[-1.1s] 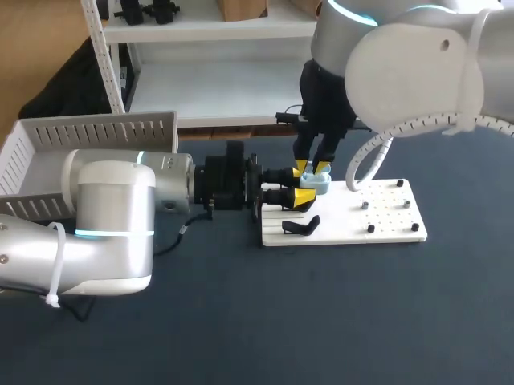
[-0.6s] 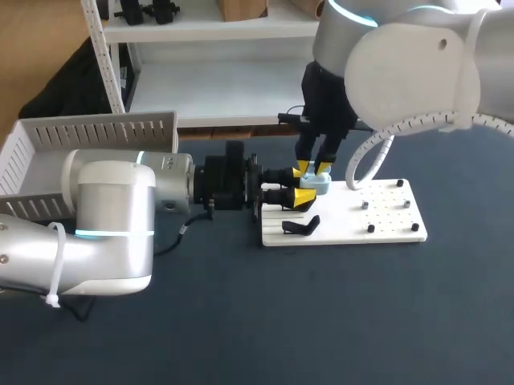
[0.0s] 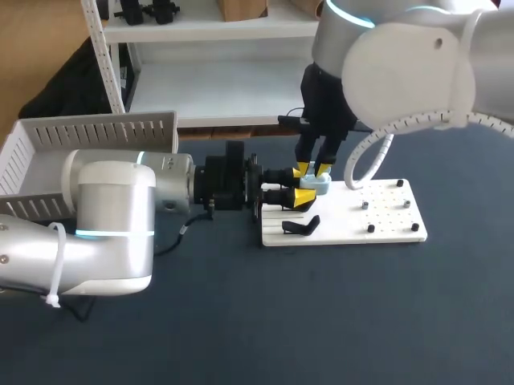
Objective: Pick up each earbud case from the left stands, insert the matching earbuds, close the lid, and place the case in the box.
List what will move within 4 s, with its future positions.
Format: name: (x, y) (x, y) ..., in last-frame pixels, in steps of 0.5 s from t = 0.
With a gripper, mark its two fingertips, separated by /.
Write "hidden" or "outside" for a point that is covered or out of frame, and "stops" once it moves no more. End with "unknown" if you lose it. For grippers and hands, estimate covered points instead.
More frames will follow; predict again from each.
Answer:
light blue earbud case: (316, 179) (316, 179) (316, 179) (316, 179) (316, 179) (316, 181) (316, 181) (260, 153) (227, 136)
robot's left gripper: (313, 182)/(314, 192) (313, 182)/(314, 191) (313, 181)/(314, 191) (313, 181)/(314, 191) (313, 181)/(314, 191) (313, 181)/(314, 191) (313, 181)/(314, 191) (267, 152)/(269, 162) (190, 135)/(194, 143)
robot's right gripper: (306, 173)/(316, 173) (300, 171)/(320, 171) (305, 136)/(344, 144) (322, 142)/(369, 157) (322, 160)/(371, 171) (321, 165)/(372, 174) (331, 133)/(378, 146) (353, 139)/(394, 155) (353, 140)/(394, 155)

